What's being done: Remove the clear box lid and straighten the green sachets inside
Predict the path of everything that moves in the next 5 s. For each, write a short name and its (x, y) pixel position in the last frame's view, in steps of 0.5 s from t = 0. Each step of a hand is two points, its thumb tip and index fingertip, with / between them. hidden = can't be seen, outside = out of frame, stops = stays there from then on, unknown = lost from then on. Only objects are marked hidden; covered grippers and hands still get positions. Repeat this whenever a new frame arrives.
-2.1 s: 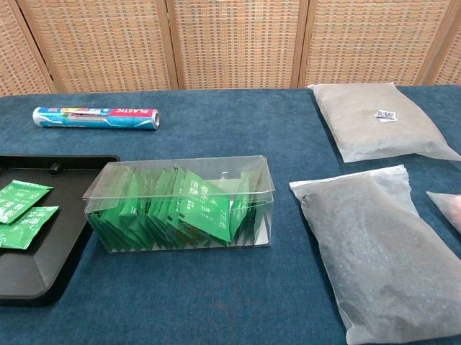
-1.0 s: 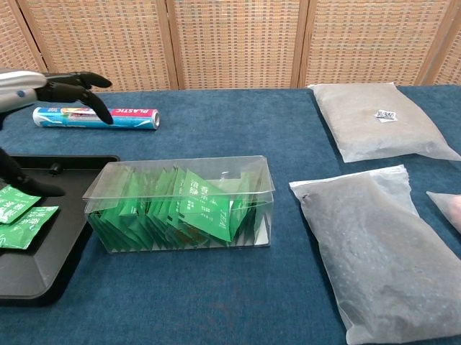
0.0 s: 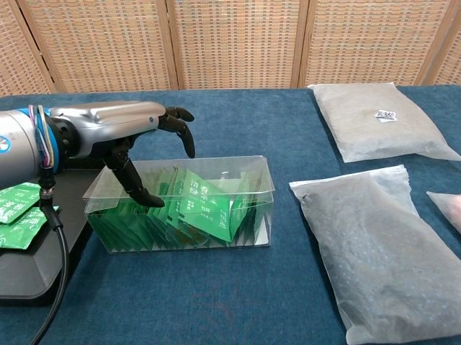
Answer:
clear plastic box with hinged lid: (181, 203) (182, 202) (182, 200) (182, 200) (182, 195) (182, 188) (182, 183) (182, 176) (181, 174) (179, 173) (176, 167)
green tea sachet: (171, 204) (171, 203) (171, 202) (171, 202) (171, 202) (171, 202) (171, 202) (171, 202) (171, 201) (168, 199) (166, 193)
five-fingered robot hand: (163, 204)/(192, 157) (166, 198)/(190, 164) (168, 188)/(189, 165) (167, 173)/(187, 161) (165, 157)/(184, 152) (170, 139)/(189, 141) (173, 129)/(192, 134) (164, 120)/(183, 117) (155, 120)/(169, 112) (147, 122)/(155, 129) (142, 114)/(152, 115)

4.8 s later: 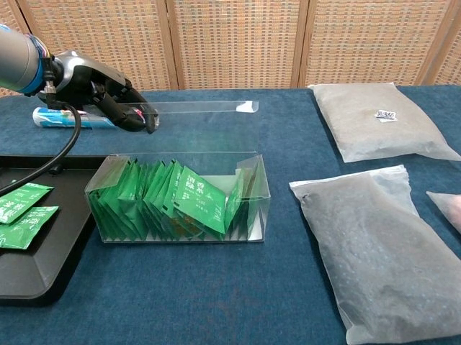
clear plastic box with hinged lid: (177, 173) (175, 161) (176, 161) (176, 165) (177, 172) stops
green tea sachet: (166, 198) (166, 188) stops
five-fingered robot hand: (144, 127)/(151, 132) (138, 102)/(151, 98) (129, 104)/(137, 94) (121, 103)/(128, 88) (117, 97)/(137, 80) (124, 113)/(156, 98) (119, 142)/(151, 127) (120, 156)/(151, 139) (131, 162)/(162, 145) (140, 169)/(169, 154) (138, 170)/(166, 155)

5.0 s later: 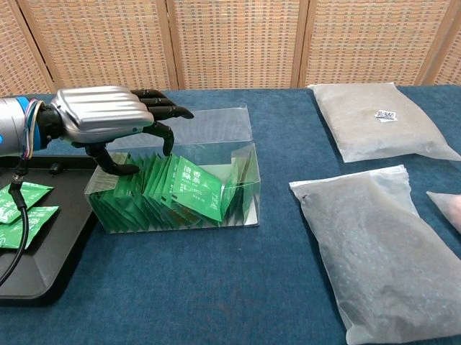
five-fingered robot hand: (138, 170)/(166, 155) (145, 172)/(171, 160) (151, 172)/(175, 161) (164, 174)/(182, 165) (163, 171)/(179, 163) (163, 169)/(178, 160) (165, 165)/(177, 158) (161, 166)/(172, 158) (154, 171)/(174, 161) (157, 181)/(188, 167) (154, 176)/(164, 168)

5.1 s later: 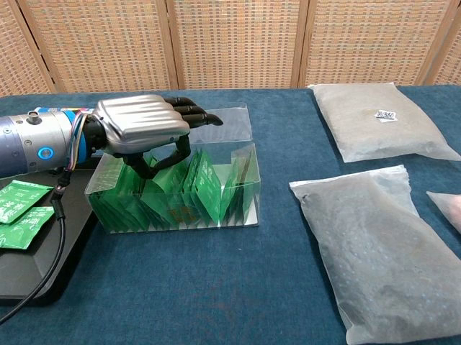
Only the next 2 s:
green tea sachet: (171, 185) (170, 142) (136, 84) (16, 121) (5, 195)
five-fingered robot hand: (153, 175)/(157, 167) (135, 133)/(139, 124) (91, 78)/(95, 67) outside outside

